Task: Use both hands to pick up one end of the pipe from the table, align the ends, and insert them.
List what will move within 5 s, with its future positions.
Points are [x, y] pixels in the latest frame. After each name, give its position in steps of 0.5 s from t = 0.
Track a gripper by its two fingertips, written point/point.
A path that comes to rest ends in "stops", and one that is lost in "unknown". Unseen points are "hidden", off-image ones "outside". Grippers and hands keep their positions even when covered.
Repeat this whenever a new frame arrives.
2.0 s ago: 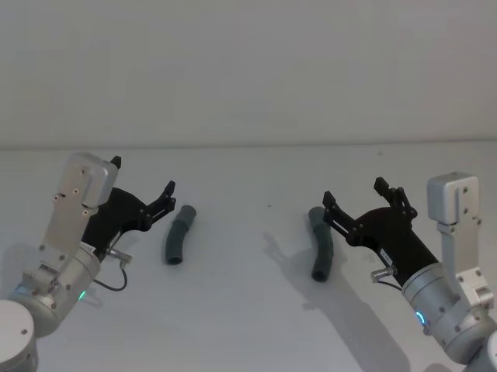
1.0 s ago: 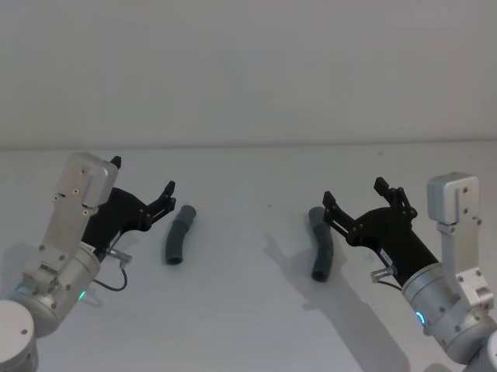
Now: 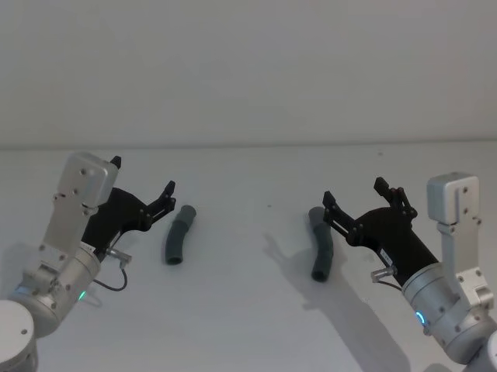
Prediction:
robot's left gripper: [120, 159]/[171, 184] [120, 159]/[171, 184] [120, 159]/[171, 184] [120, 159]/[171, 184] [120, 159]/[171, 184] [120, 159]/[171, 184] [120, 159]/[171, 184] [121, 156]/[171, 180] [118, 158]/[168, 177] [132, 172]/[178, 193] [151, 182]/[194, 204]

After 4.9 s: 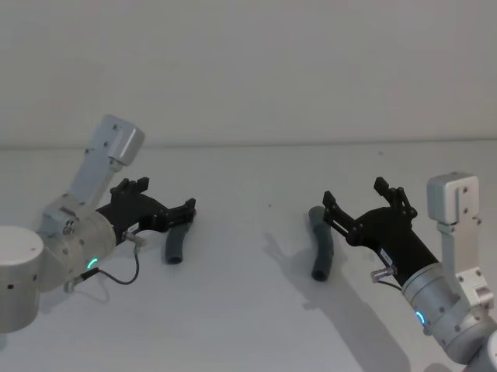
robot's left gripper: [148, 181]/[192, 203] [159, 191]/[202, 212] [164, 200]/[206, 220] [164, 205]/[206, 223] [164, 206]/[206, 223] [166, 211]/[208, 228] [166, 211]/[207, 228] [168, 211]/[205, 227] [178, 215]/[196, 223] stops

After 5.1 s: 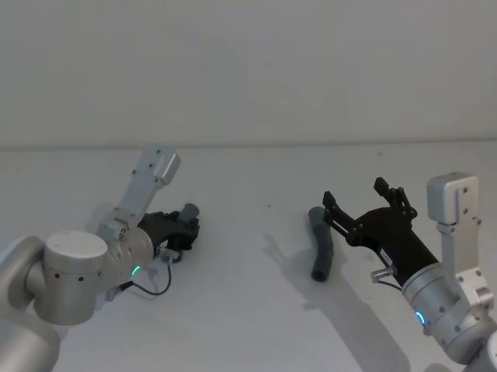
gray pipe with white connector: [182, 229] [188, 218] [202, 186] [209, 171] [217, 156] [224, 141] [218, 146] [212, 148] [210, 137] [209, 133] [209, 132]
robot's left gripper: [179, 216]/[193, 222] [186, 204]/[200, 211] [204, 171]/[217, 180] [221, 146]/[232, 159] [234, 133]/[242, 148] [238, 126]/[243, 146] [231, 133]/[232, 155] [223, 135]/[224, 158] [221, 122]/[223, 145] [220, 118]/[223, 140] [220, 116]/[223, 139]

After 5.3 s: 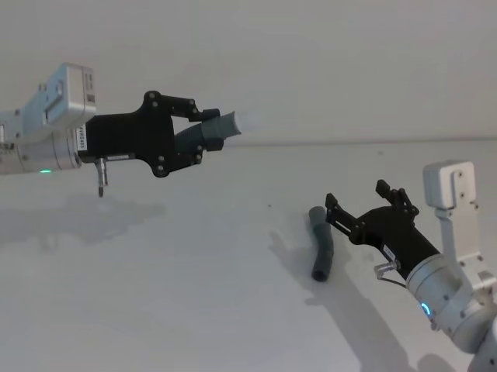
robot's right gripper: [329, 196]/[378, 182] [323, 205]/[370, 188] [317, 217]/[362, 198] [310, 221]/[354, 204] [299, 222]/[342, 206] [296, 227]/[339, 211] [297, 233]/[340, 217] [298, 235]/[339, 221] [307, 232]/[331, 224] [314, 231]/[325, 227] [314, 230]/[325, 226]

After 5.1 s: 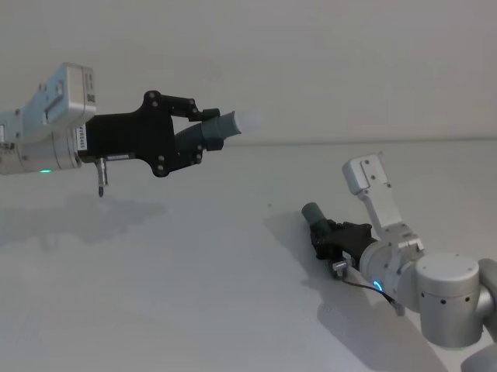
gray corrugated pipe: [326, 237] [338, 222] [348, 208] [355, 195] [363, 177] [371, 153] [368, 140] [358, 134] [348, 127] [337, 121] [327, 116]
robot's right gripper: [315, 228]/[326, 224] [322, 211]/[333, 206] [333, 195]/[343, 186] [339, 189]/[347, 177] [343, 181]/[348, 166] [354, 162]/[356, 145] [359, 138]/[360, 120] [346, 138]/[344, 120] [333, 136]/[331, 118] [319, 129]/[317, 111] [310, 124]/[307, 106]

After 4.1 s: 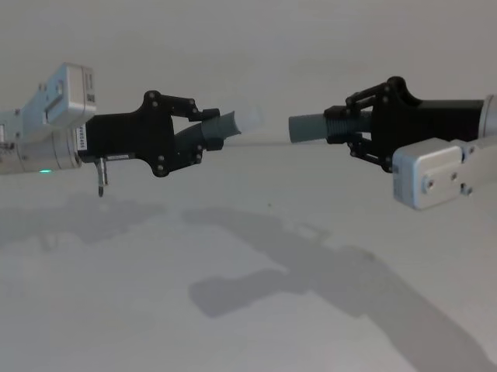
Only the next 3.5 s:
gray corrugated pipe: [346, 126] [335, 120] [325, 115] [315, 109] [311, 105] [306, 101] [305, 106] [310, 111]
robot's right gripper: [330, 134]/[328, 117] [317, 128]/[315, 110] [308, 123]/[305, 105] [302, 120]/[299, 101] [296, 118]/[293, 100] [293, 110]/[290, 92] [293, 116]/[289, 98] [301, 121]/[297, 104]

